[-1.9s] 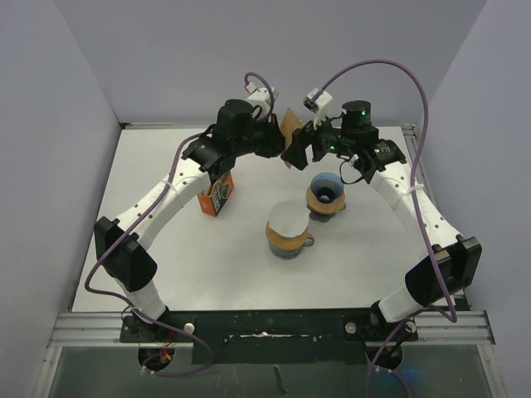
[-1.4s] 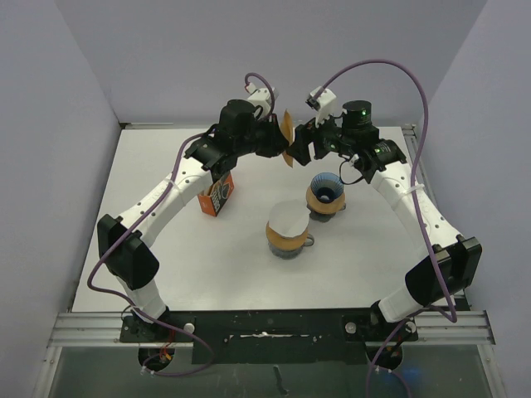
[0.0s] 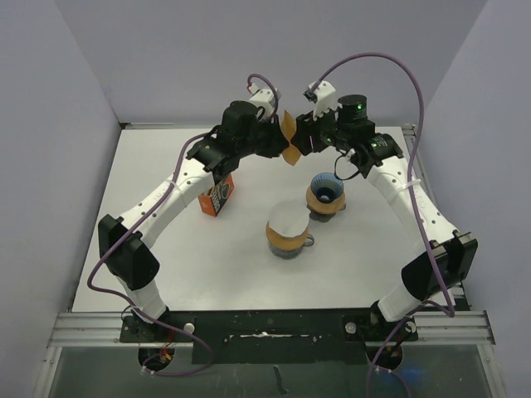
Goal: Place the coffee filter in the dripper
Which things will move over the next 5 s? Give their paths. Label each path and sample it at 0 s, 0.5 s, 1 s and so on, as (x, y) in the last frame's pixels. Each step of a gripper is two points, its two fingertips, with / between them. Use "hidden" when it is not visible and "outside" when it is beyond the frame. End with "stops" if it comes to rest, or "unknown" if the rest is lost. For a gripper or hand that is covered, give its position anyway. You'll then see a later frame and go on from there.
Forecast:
brown paper coffee filter: (290, 138) (290, 137) (288, 135) (287, 134) (288, 137) (289, 140) (289, 140) (287, 139) (286, 140) (289, 140) (310, 148)
robot's left gripper: (287, 143)/(287, 143) (286, 142)/(286, 142) (280, 141)/(283, 141) (274, 137)/(279, 138) (280, 141)/(280, 141) (286, 144)/(286, 144) (284, 144)/(284, 144) (280, 147)/(280, 147) (277, 147)/(277, 147) (279, 149)/(279, 149) (276, 148)/(287, 151)
robot's right gripper: (292, 139)/(304, 132) (294, 140)/(295, 139) (293, 139)/(293, 138) (292, 139)/(293, 139) (291, 142)/(297, 139) (288, 146)/(300, 140) (295, 142)/(305, 137) (299, 141)/(309, 136) (299, 141)/(308, 136) (301, 139)/(301, 139) (314, 147)/(314, 147)

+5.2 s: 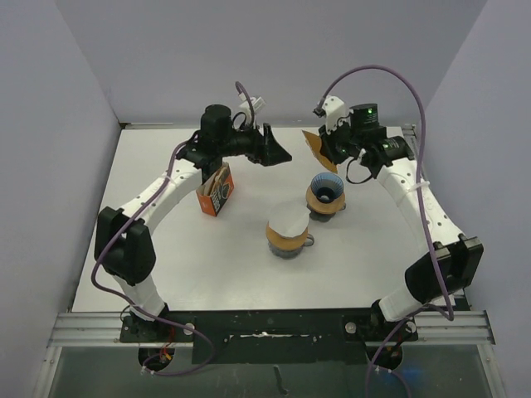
brown paper coffee filter: (320, 152) (329, 175) (330, 184) stops
robot's left gripper: (280, 151)/(290, 156) (278, 155)/(286, 164) (279, 155)/(288, 164) (282, 162)/(291, 168) (298, 163)/(308, 173) (304, 167)/(312, 176) (309, 170)/(314, 176) (311, 180)/(312, 181) (312, 174)/(313, 175) (307, 178)/(310, 180) (305, 176)/(315, 182)
robot's right gripper: (322, 151)/(322, 151) (335, 178)/(335, 178) (332, 184)/(332, 184) (329, 188)/(333, 177) (340, 184)/(347, 173) (342, 187)/(348, 179) (344, 190)/(351, 183) (347, 188)/(352, 183) (346, 184)/(352, 179) (343, 183)/(352, 177) (342, 186)/(351, 181)

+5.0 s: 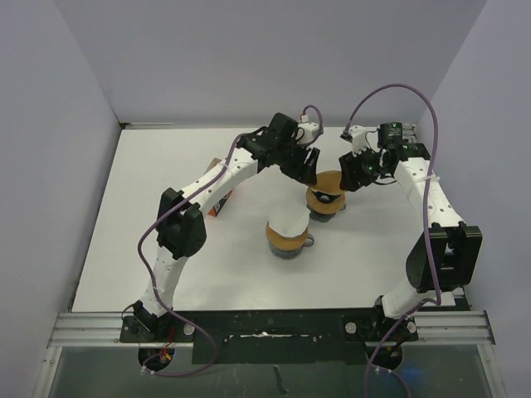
robot's left gripper: (305, 176)/(314, 181) (306, 179)/(315, 184) (305, 178)/(315, 183) (304, 179)/(315, 184) (304, 180)/(315, 185) (305, 182)/(316, 188) (305, 177)/(317, 184) (305, 176)/(318, 184) (301, 167)/(314, 175) (254, 123)/(274, 135) (190, 128)/(220, 138)
robot's right gripper: (342, 186)/(351, 180) (341, 188)/(350, 183) (339, 188)/(349, 182) (337, 190)/(346, 184) (336, 189)/(345, 184) (335, 190)/(344, 185) (337, 188)/(346, 183) (335, 187)/(344, 181) (337, 178)/(349, 171) (363, 159)/(385, 150) (381, 144)/(409, 138)

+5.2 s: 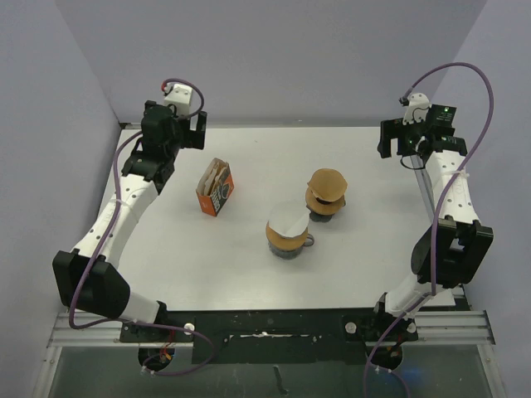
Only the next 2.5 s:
robot's left gripper: (167, 121)/(199, 128) (154, 147)/(186, 151) (155, 154)/(187, 160) (150, 157)/(183, 163) (148, 161)/(180, 166) (149, 161)/(180, 167)
robot's right gripper: (380, 147)/(407, 143) (389, 172)/(417, 170) (397, 173)/(429, 171) (397, 179)/(431, 176) stops

